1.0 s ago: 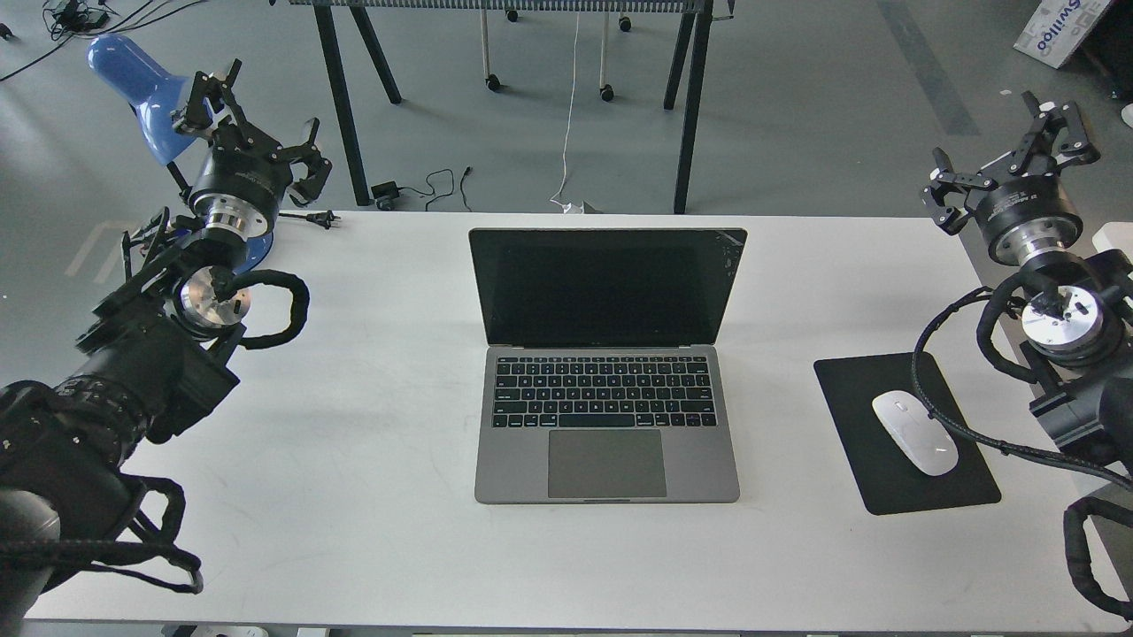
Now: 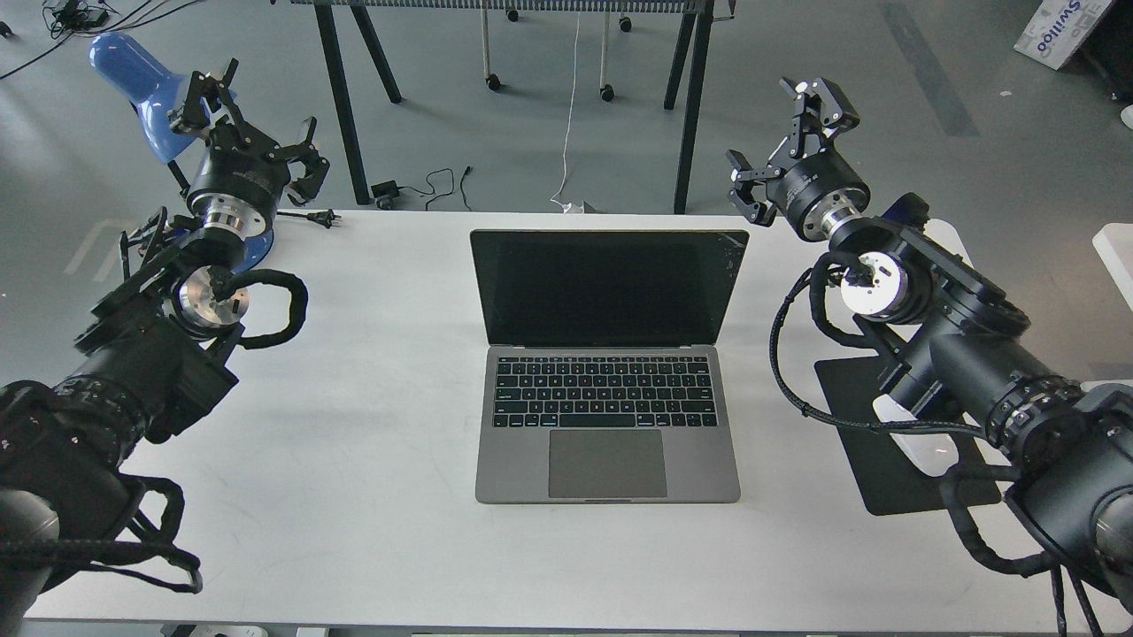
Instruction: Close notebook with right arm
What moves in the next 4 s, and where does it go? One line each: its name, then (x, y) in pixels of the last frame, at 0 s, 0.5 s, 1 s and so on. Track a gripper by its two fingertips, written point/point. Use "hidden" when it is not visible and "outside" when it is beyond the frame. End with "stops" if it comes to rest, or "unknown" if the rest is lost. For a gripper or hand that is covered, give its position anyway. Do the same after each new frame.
grey laptop: (607, 364) (605, 373) (605, 400) (605, 422) stops
robot's right gripper: (777, 84)/(728, 151) (707, 112)/(671, 182) (713, 149)/(681, 222) (699, 232)/(673, 303) (669, 325)/(661, 389) (668, 340)/(664, 402) (668, 341)/(664, 403) (793, 145)/(750, 212) unknown

